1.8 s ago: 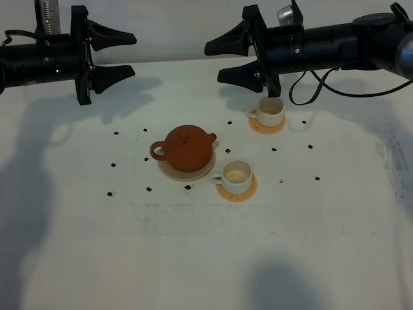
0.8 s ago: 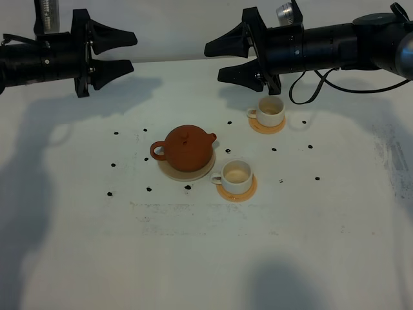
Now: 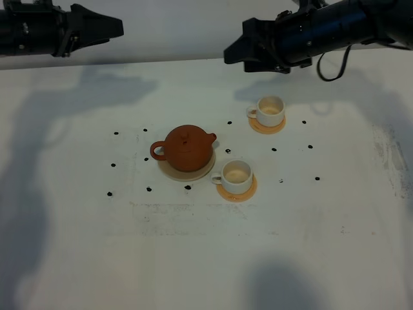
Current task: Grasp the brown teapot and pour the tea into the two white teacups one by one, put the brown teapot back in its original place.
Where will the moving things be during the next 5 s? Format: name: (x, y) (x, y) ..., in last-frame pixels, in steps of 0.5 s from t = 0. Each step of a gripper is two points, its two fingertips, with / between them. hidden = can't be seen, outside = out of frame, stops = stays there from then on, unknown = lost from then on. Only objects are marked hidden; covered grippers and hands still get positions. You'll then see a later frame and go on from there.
left gripper: (110, 36)/(123, 28) (127, 79)/(136, 74) (122, 102)/(131, 95) (112, 120)/(126, 110) (103, 137)/(122, 124) (103, 151)/(122, 136) (111, 160)/(128, 145) (118, 167)/(134, 153) (122, 169)/(141, 154) (123, 170)/(146, 155) (124, 172)/(147, 157)
right gripper: (225, 56)/(245, 67) (262, 58)/(265, 38) (296, 30)/(305, 32) (334, 12)/(348, 21) (355, 9)/(370, 14) outside outside outside outside outside outside

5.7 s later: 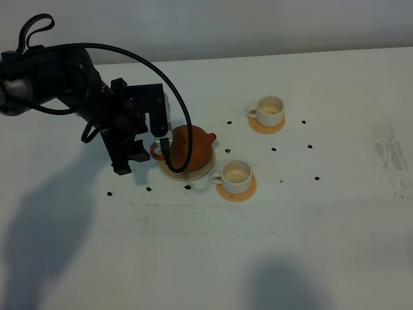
left gripper: (125, 172)/(148, 158) (125, 172)/(148, 158) (128, 172)/(148, 159) (127, 170)/(151, 159) (125, 168)/(153, 159) (126, 167)/(155, 159) (128, 167)/(158, 157) (130, 168)/(160, 156) (132, 168)/(161, 156) (135, 167)/(164, 151) (137, 167)/(165, 150)

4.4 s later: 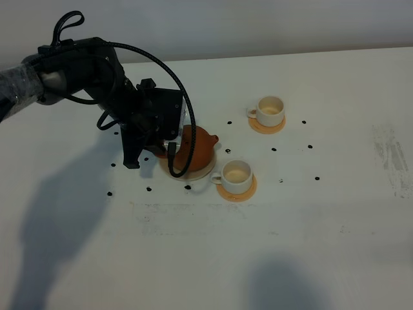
brown teapot: (190, 149) (192, 149) (194, 146) (195, 126) (199, 114) (200, 119) (200, 128) (203, 132) (205, 136) (206, 136) (209, 137)
left gripper: (134, 167)/(163, 152) (136, 167)/(165, 150) (138, 165)/(167, 146) (132, 148)/(165, 127) (133, 135)/(167, 114) (132, 138)/(169, 114) (130, 143)/(171, 116) (136, 145)/(176, 118) (136, 145)/(180, 120) (137, 143)/(182, 119) (141, 142)/(186, 120)

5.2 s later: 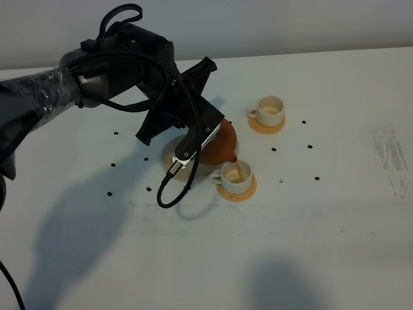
brown teapot: (212, 140) (211, 137) (211, 135) (214, 136) (215, 134) (216, 133) (217, 131) (219, 129) stops
left gripper: (144, 143)/(189, 122) (143, 139)/(188, 119) (143, 136)/(188, 116) (145, 134)/(192, 116) (145, 131)/(193, 114) (146, 130)/(194, 112) (147, 128)/(195, 111) (150, 125)/(198, 108) stops

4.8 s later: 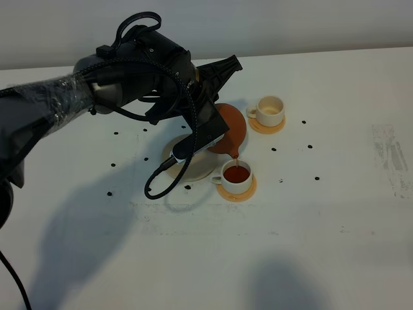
brown teapot: (222, 129) (221, 130) (220, 132) (220, 133) (220, 132) (221, 131) (221, 131) (224, 132) (224, 131) (214, 123) (212, 129)
left gripper: (153, 123)/(201, 107) (152, 125)/(200, 108) (151, 126)/(200, 110) (151, 126)/(199, 110) (151, 126)/(200, 110) (151, 125)/(200, 109) (152, 125)/(200, 109) (154, 129)/(202, 112) (154, 136)/(200, 114) (143, 136)/(188, 108) (141, 152)/(182, 119)

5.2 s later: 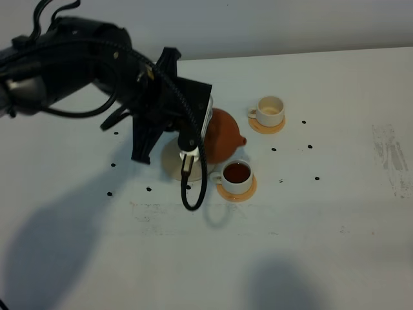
brown teapot: (212, 135) (223, 171) (223, 187) (224, 202) (225, 209) (226, 207) (229, 179) (235, 123) (235, 92) (235, 83) (230, 87)
left gripper: (143, 162)/(181, 127) (154, 207)/(187, 169) (156, 222)/(188, 184) (159, 237)/(189, 200) (161, 245)/(190, 208) (163, 243)/(192, 205) (167, 218)/(196, 178) (175, 167)/(203, 125) (182, 132)/(206, 96) (188, 119)/(208, 85) (186, 121)/(206, 86)

